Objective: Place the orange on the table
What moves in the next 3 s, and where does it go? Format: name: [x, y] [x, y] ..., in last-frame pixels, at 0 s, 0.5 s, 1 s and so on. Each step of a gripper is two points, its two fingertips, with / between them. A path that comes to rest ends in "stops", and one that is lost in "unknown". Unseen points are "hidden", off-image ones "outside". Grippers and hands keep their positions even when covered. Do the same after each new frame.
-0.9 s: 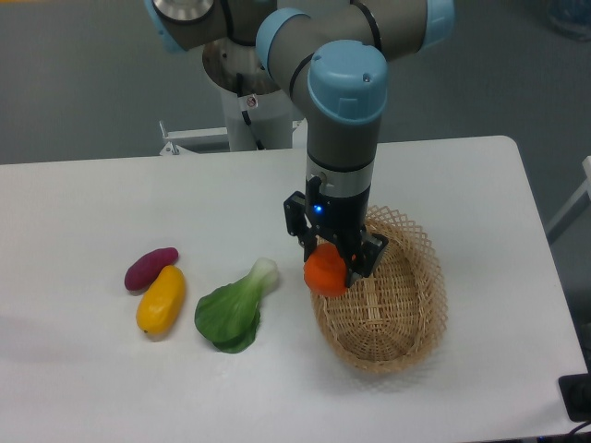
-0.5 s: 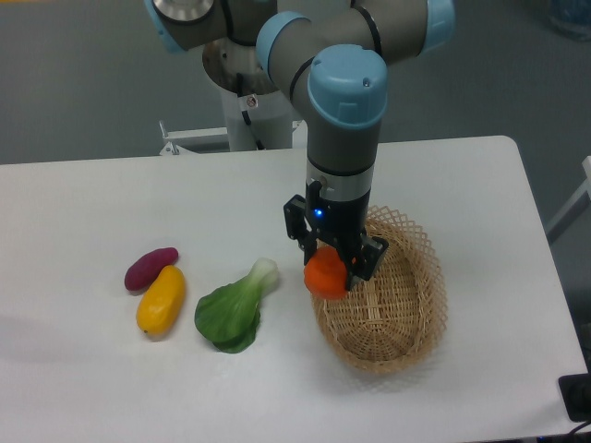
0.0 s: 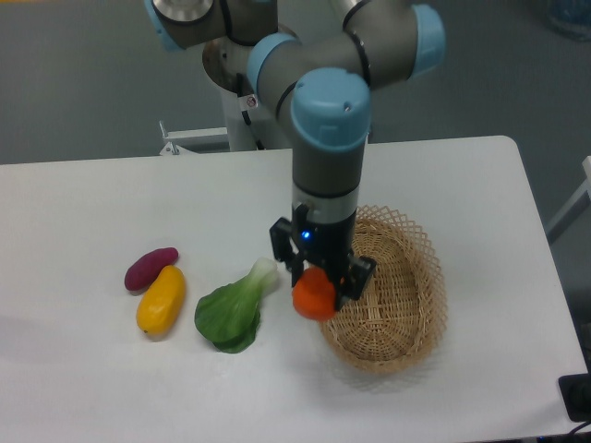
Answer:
orange: [314, 295] [264, 348] [228, 378] [210, 382] [192, 385] [187, 389] [187, 389]
gripper: [337, 304]/[302, 285] [289, 364]/[253, 352] [231, 389]/[199, 376] [211, 394]/[183, 380] [204, 394]/[175, 380] [206, 394]/[173, 377] [211, 393]/[166, 373]

